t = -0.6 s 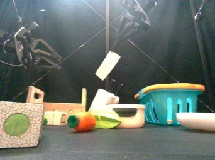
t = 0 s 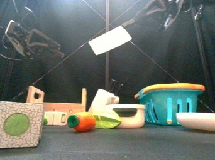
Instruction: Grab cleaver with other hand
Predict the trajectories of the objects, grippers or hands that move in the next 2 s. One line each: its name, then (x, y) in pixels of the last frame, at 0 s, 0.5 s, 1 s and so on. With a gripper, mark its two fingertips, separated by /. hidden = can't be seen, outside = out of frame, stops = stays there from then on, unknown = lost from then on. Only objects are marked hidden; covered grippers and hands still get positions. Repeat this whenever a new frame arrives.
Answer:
toy cleaver with black handle: (112, 39) (109, 38) (107, 37) (104, 37) (104, 39)
left gripper: (60, 47)/(64, 55) (70, 43)/(72, 52) (81, 38)/(79, 48) (89, 36)/(86, 45) (89, 38)/(87, 43)
right gripper: (133, 20)/(135, 22) (131, 20)/(132, 23) (129, 21)/(130, 23) (127, 22)/(127, 25) (126, 24)/(125, 31)

